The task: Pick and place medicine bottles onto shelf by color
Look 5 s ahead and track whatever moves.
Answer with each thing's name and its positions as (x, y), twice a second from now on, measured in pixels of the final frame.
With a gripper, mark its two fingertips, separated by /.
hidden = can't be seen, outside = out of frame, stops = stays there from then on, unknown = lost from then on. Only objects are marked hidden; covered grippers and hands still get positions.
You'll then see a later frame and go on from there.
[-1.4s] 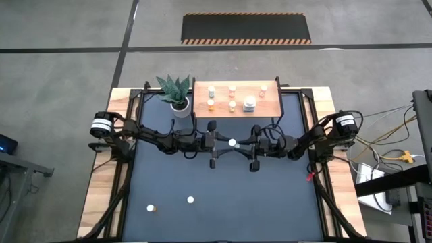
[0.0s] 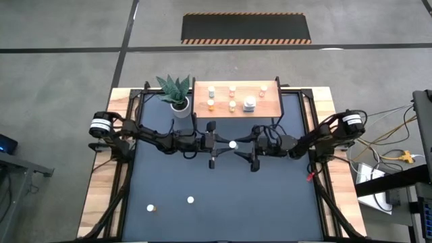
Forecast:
small white bottle with green label: (234, 145) (231, 144) (231, 143) (231, 143) (237, 140) (251, 135) (260, 120) (266, 105) stops
robot's left gripper: (234, 144)/(234, 148) (229, 143)/(229, 146) (230, 142)/(230, 146) (230, 142)/(230, 146) (230, 142)/(230, 146) (223, 139)/(223, 145) (218, 131)/(218, 138) (212, 130)/(212, 137) stops
robot's right gripper: (234, 151)/(235, 140) (238, 149)/(239, 139) (230, 147)/(232, 136) (230, 145)/(231, 138) (230, 144)/(231, 139) (246, 140)/(247, 136) (264, 112)/(267, 110) (263, 104)/(266, 102) (261, 106)/(266, 103) (263, 104)/(269, 100) (265, 100)/(267, 97)

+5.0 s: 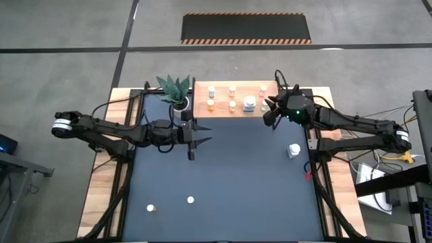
small white bottle with peach label: (190, 200) (190, 200) (190, 200) hidden hidden hidden hidden hidden (200, 132) hidden hidden
robot's left gripper: (211, 130)/(212, 137) (211, 148)/(210, 155) (204, 165)/(205, 171) (193, 190)/(193, 198) (193, 195)/(192, 206) (191, 197)/(191, 205) (191, 199)/(191, 204) (189, 185)/(189, 191) (200, 147)/(199, 153) (198, 104)/(197, 109) (197, 84)/(197, 89)
robot's right gripper: (265, 100)/(267, 97) (255, 121)/(255, 120) (255, 143)/(255, 142) stops

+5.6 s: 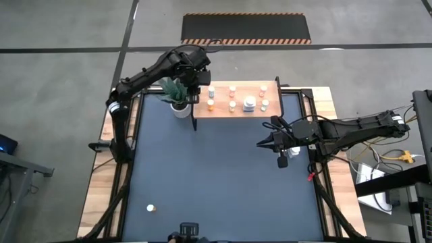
robot's left gripper: (199, 86)/(199, 91) (199, 88)/(199, 93) (199, 89)/(199, 94) (198, 91)/(198, 96) (199, 91)/(199, 96) (197, 87)/(197, 96) (195, 86)/(197, 96) (208, 139)/(207, 150) (177, 185)/(182, 194) (147, 207)/(156, 213) (147, 206)/(155, 212)

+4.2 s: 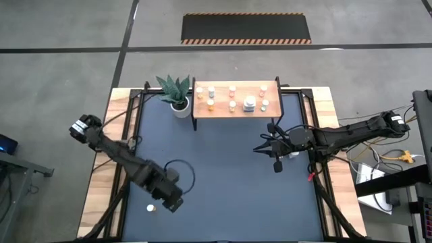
orange bottle with white cap: (151, 208) hidden hidden hidden hidden (205, 180) (205, 128) hidden hidden hidden hidden
robot's left gripper: (164, 197)/(170, 204) (146, 207)/(154, 213) (147, 205)/(155, 212) (149, 208)/(153, 211) (163, 212)/(167, 216) (202, 180)/(202, 185) (201, 114)/(201, 120) (197, 101)/(197, 106) (199, 105)/(199, 109) stops

